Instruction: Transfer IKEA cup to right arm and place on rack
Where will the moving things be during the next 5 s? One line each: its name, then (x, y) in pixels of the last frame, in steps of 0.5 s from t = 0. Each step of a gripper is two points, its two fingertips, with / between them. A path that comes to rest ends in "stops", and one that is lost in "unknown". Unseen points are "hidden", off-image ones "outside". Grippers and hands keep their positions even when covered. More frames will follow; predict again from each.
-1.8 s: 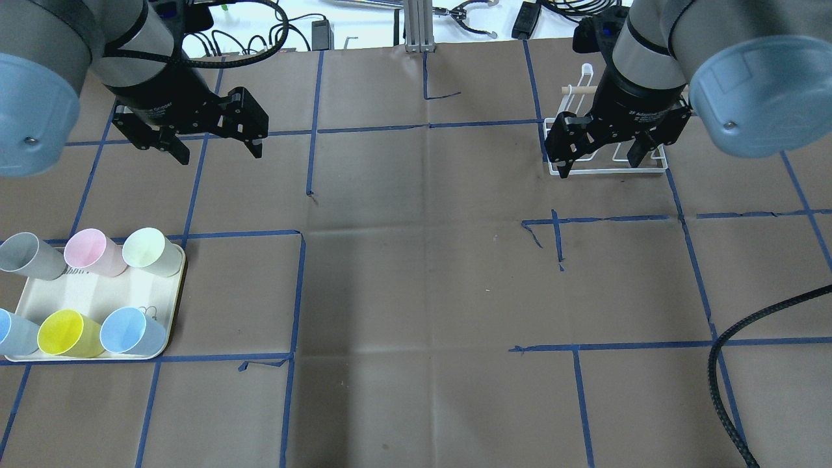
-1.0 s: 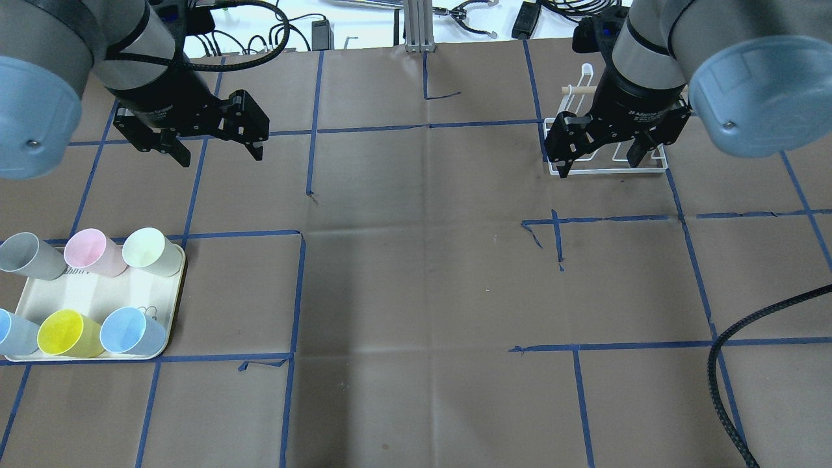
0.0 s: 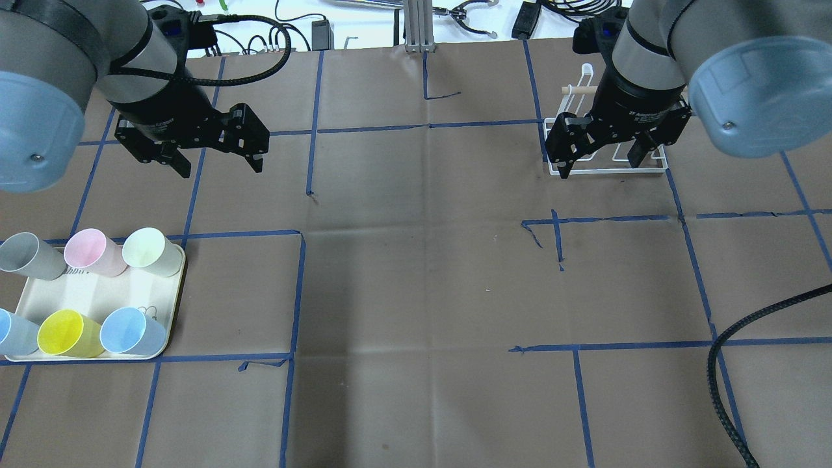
white plastic cup: (152, 252) (152, 252) (152, 252) (152, 252) (152, 252) (152, 252) (152, 253) (146, 249) (125, 230) (90, 198) (108, 159)
robot's left gripper: (192, 173)/(257, 168) (182, 187)/(246, 184) (99, 198)/(160, 194) (93, 215)/(149, 213) (129, 239)/(179, 237) (143, 252)/(189, 249) (144, 252)/(187, 250) (154, 252)/(164, 252) (145, 237)/(146, 237) (103, 189)/(104, 189) (107, 154)/(108, 154)
robot's right gripper: (563, 174)/(627, 165) (563, 174)/(626, 165) (563, 173)/(626, 164) (561, 173)/(624, 164) (562, 173)/(625, 164) (562, 173)/(625, 164) (562, 174)/(624, 166) (553, 162)/(616, 161) (519, 137)/(575, 154) (488, 122)/(528, 159) (483, 122)/(504, 171)

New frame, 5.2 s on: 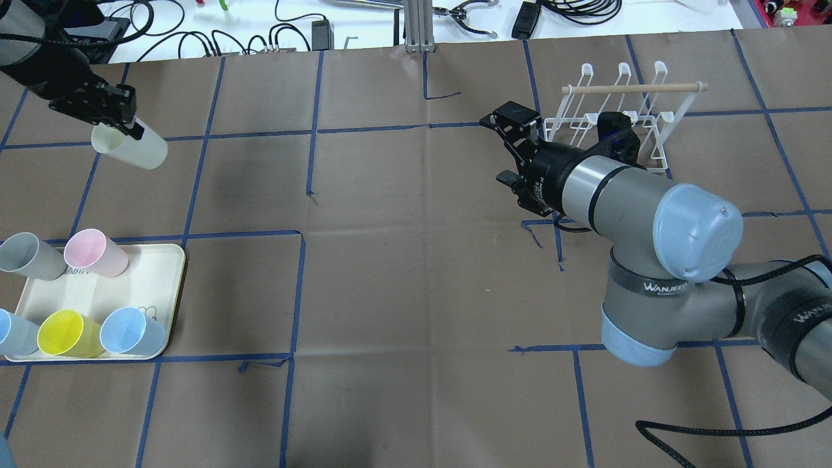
white plastic cup: (130, 143) (214, 69) (284, 40) (335, 58) (378, 89) (400, 100) stops
robot's left gripper: (140, 134)/(141, 134) (215, 63)/(216, 63) (285, 42)/(285, 43) (347, 75)/(348, 76) (372, 106)/(372, 106) (395, 119)/(395, 119) (396, 120)/(396, 120) (396, 119)/(396, 120) (396, 119)/(396, 120) (395, 119)/(396, 119) (392, 112)/(398, 119)
robot's right gripper: (486, 121)/(500, 172) (486, 124)/(498, 176) (476, 135)/(489, 185) (466, 128)/(477, 177) (440, 105)/(447, 157) (418, 77)/(427, 130) (412, 75)/(422, 128) (402, 73)/(412, 125) (400, 78)/(411, 128) (399, 81)/(407, 120) (399, 79)/(407, 118)

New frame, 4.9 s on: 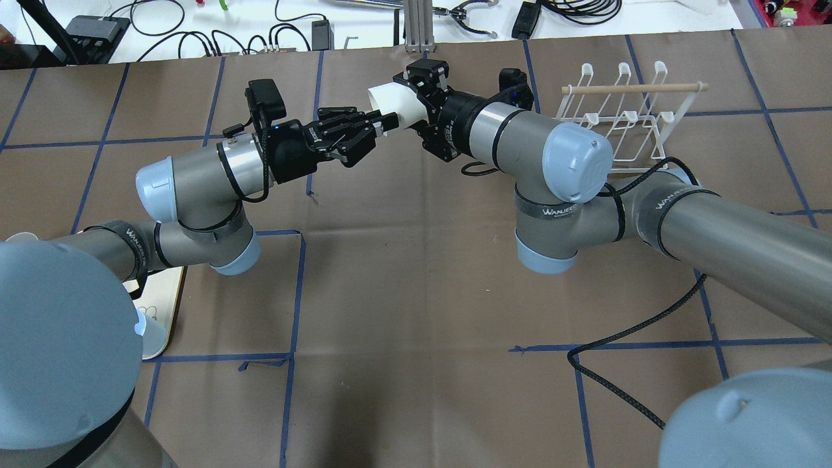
white plastic cup: (402, 103) (401, 103) (415, 90) (479, 69) (546, 47) (588, 29) (597, 30) (593, 42) (587, 63) (581, 84) (583, 87)
robot's left gripper: (393, 113)/(397, 118) (372, 103)/(392, 125) (311, 91)/(330, 112) (285, 55)/(308, 67) (283, 22)/(318, 16) (271, 70)/(316, 58) (235, 126)/(291, 116) (199, 138)/(263, 134) (178, 151)/(240, 149) (100, 211)/(161, 209) (61, 279)/(119, 276)
robot's right gripper: (399, 79)/(407, 118) (398, 78)/(406, 117) (414, 64)/(422, 102) (478, 40)/(494, 70) (533, 30)/(563, 37) (572, 16)/(607, 9) (580, 18)/(613, 11) (574, 34)/(606, 28) (569, 46)/(601, 41) (564, 49)/(603, 43) (561, 53)/(604, 46)

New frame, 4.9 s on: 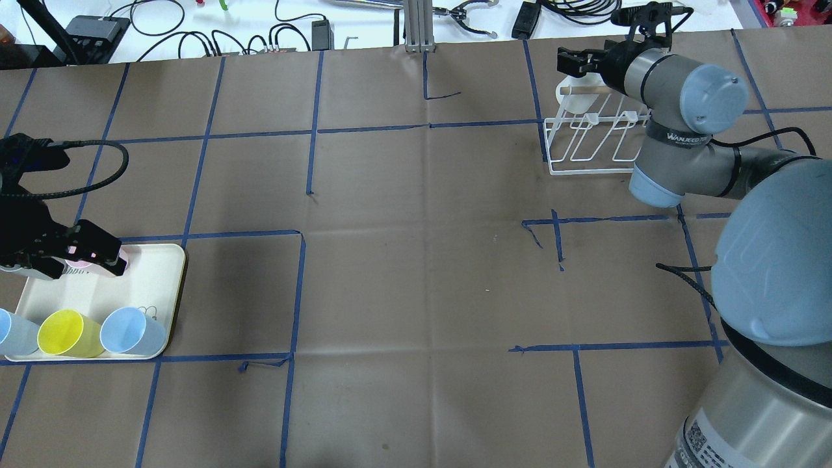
light blue plastic cup: (133, 333) (133, 333) (133, 333) (133, 333) (133, 333) (128, 332) (109, 316) (65, 255) (82, 171) (152, 119) (235, 74)
robot's left gripper: (64, 273)/(122, 270) (67, 307)/(124, 304) (98, 321)/(151, 319) (125, 334)/(174, 332) (129, 338)/(169, 337) (143, 331)/(144, 331) (128, 317)/(130, 317) (79, 253)/(80, 253) (81, 166)/(82, 166) (153, 86)/(154, 86) (235, 36)/(235, 36)
robot's right gripper: (561, 52)/(604, 45) (563, 46)/(606, 40) (536, 30)/(581, 25) (484, 19)/(526, 35) (442, 20)/(469, 63) (433, 40)/(448, 90) (432, 44)/(446, 94) (432, 44)/(446, 94) (428, 47)/(441, 97) (422, 51)/(435, 101) (427, 60)/(434, 115)

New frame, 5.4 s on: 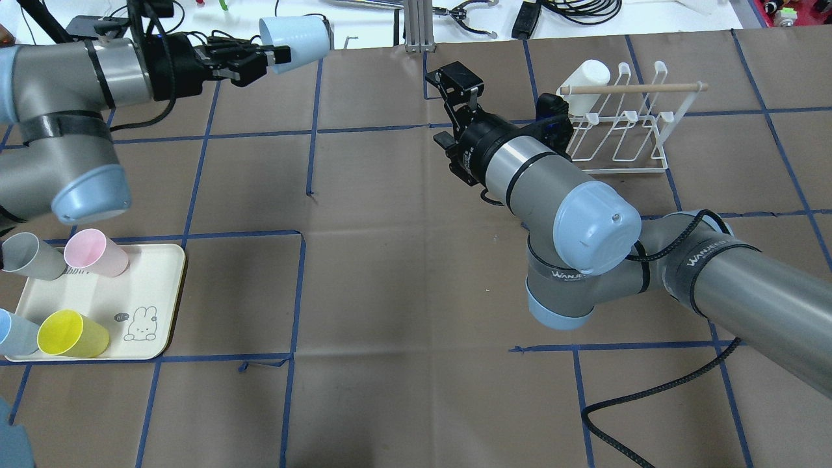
light blue plastic cup: (295, 42) (353, 76) (375, 100) (385, 104) stops
robot's left gripper: (290, 53)/(291, 53) (350, 93)/(351, 94) (369, 122)/(369, 123) (380, 122)/(381, 123) stops
robot's right gripper: (433, 77)/(439, 132) (435, 82)/(441, 137) (435, 80)/(441, 134) (430, 73)/(436, 127) (424, 70)/(430, 124) (407, 73)/(415, 125) (395, 70)/(405, 123) (386, 80)/(397, 131) (385, 77)/(396, 129) (383, 69)/(394, 121) (382, 73)/(390, 113)

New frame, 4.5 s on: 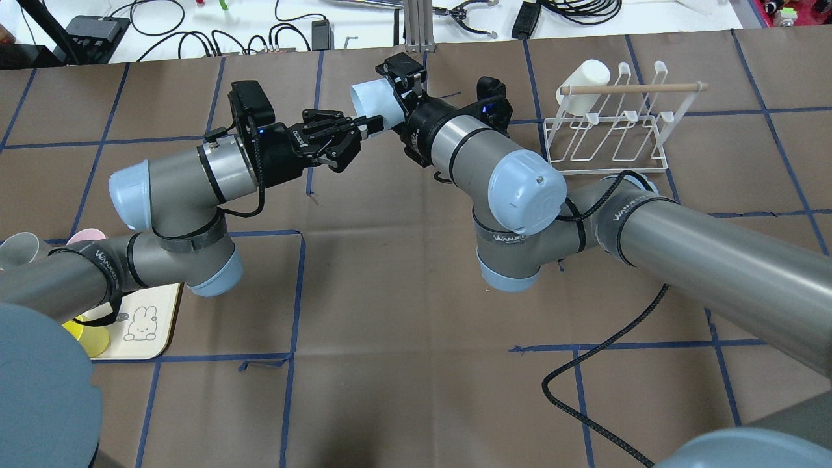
light blue plastic cup: (385, 101) (384, 100) (383, 100) (383, 99) (409, 86) (478, 55) (556, 34) (634, 20) (671, 25) (682, 37) (676, 47)
robot's left gripper: (381, 120)/(382, 121) (381, 120)/(382, 121) (378, 115)/(383, 120) (366, 103)/(384, 121) (311, 90)/(333, 113) (278, 76)/(300, 94) (273, 68)/(307, 69) (263, 106)/(309, 101) (226, 154)/(284, 150) (199, 166)/(262, 164) (196, 159)/(259, 158)
robot's right gripper: (383, 69)/(394, 121) (382, 73)/(390, 113) (380, 74)/(389, 113) (380, 74)/(389, 113) (402, 60)/(411, 98) (476, 25)/(492, 57) (537, 14)/(570, 22) outside (655, 13)/(693, 8) (662, 27)/(699, 23) (656, 36)/(692, 32)

